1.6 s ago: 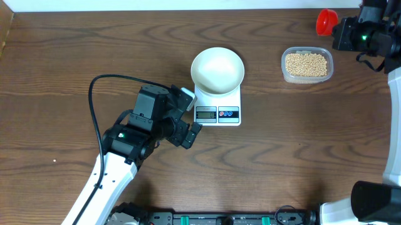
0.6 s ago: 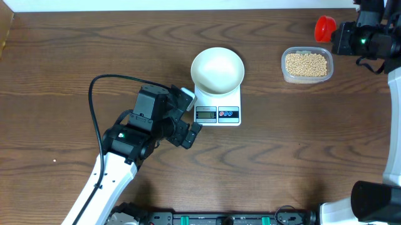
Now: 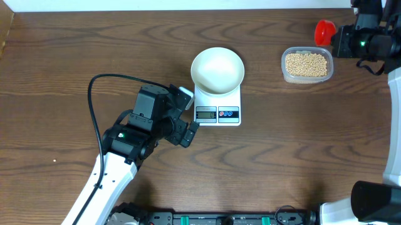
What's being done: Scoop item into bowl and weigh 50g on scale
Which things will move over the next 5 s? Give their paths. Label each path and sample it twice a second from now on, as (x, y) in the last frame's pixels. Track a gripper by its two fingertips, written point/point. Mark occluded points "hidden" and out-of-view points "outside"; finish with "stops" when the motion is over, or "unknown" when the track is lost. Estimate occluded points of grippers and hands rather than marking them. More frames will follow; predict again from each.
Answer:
red scoop: (326, 34) (327, 41) (328, 48) (330, 55) (326, 60) (320, 63) (314, 64) (310, 65) (310, 66) (310, 65) (314, 65)
robot's right gripper: (333, 39)/(333, 39) (333, 44)/(333, 44) (333, 53)/(333, 53) (335, 55)/(335, 55) (329, 59)/(329, 59) (319, 61)/(319, 61) (307, 65)/(307, 65) (310, 66)/(310, 66) (310, 71)/(310, 71) (314, 70)/(314, 70) (322, 68)/(322, 68)

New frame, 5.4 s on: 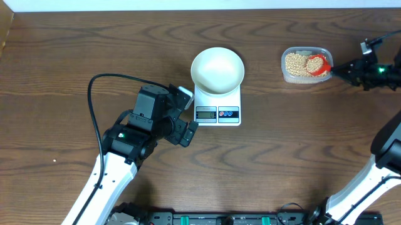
red scoop: (319, 65) (323, 61) (324, 56) (315, 49) (281, 48) (243, 55) (228, 67) (227, 67) (225, 68) (225, 66) (226, 63)
robot's right gripper: (333, 71)/(333, 71) (340, 69)/(340, 69) (340, 64)/(340, 64) (333, 57)/(333, 57) (299, 54)/(299, 54) (259, 61)/(259, 61) (244, 69)/(244, 69) (239, 68)/(239, 68) (234, 68)/(234, 68) stops

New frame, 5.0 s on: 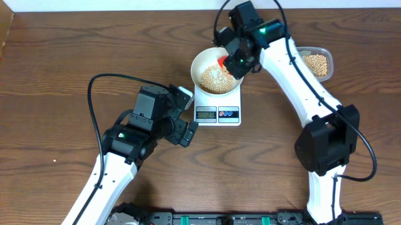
red scoop: (226, 63) (219, 60) (212, 45) (237, 15) (278, 27) (315, 56) (314, 67) hidden hidden (308, 66) (314, 66)
robot's right gripper: (233, 67)/(233, 67) (229, 64)/(229, 64) (223, 50)/(223, 50) (248, 25)/(248, 25) (289, 36)/(289, 36) (319, 59)/(319, 59) (319, 68)/(319, 68) (321, 68)/(321, 68) (305, 70)/(305, 70) (304, 69)/(304, 69) (323, 71)/(323, 71)

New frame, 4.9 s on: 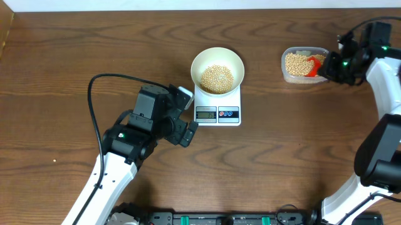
red scoop: (313, 67) (317, 61) (319, 56) (314, 47) (287, 34) (251, 39) (227, 50) (226, 59) (226, 64) stops
robot's right gripper: (320, 71)/(320, 71) (326, 66)/(326, 66) (331, 62)/(331, 62) (327, 55)/(327, 55) (299, 43)/(299, 43) (264, 47)/(264, 47) (243, 57)/(243, 57) (241, 66)/(241, 66) (232, 73)/(232, 73) (236, 71)/(236, 71) (239, 69)/(239, 69)

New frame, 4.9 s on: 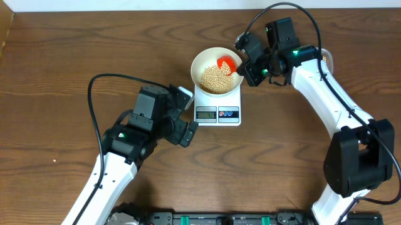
red scoop: (227, 66) (225, 65) (222, 64) (221, 63) (220, 63) (221, 62) (262, 43) (317, 49) (323, 50) (301, 40) (271, 46)
robot's right gripper: (239, 70)/(239, 70) (233, 69)/(233, 69) (233, 69)/(233, 69) (234, 67)/(234, 67) (233, 68)/(233, 68) (235, 67)/(235, 67) (284, 49)/(284, 49) (330, 60)/(330, 60) (326, 65)/(326, 65) (312, 54)/(312, 54) (248, 39)/(248, 39)

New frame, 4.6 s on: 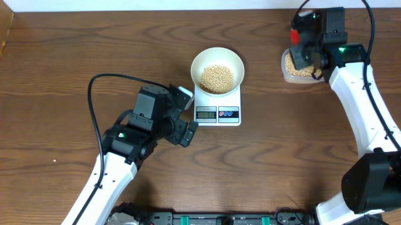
red scoop: (296, 38) (265, 48) (233, 57) (219, 65) (219, 67) (218, 69) (213, 74) (216, 73) (228, 66) (228, 65) (224, 65)
white bowl: (217, 71) (217, 71) (217, 71) (217, 71) (217, 72) (217, 72) (212, 77) (211, 78) (220, 70) (222, 68) (222, 68)
robot's right gripper: (298, 47)/(298, 47) (239, 46)/(239, 46) (231, 64)/(231, 64) (232, 70)/(232, 70) (234, 69)/(234, 69) (228, 77)/(228, 77) (222, 82)/(222, 82) (225, 79)/(225, 79) (238, 71)/(238, 71) (235, 69)/(235, 69) (230, 72)/(230, 72)

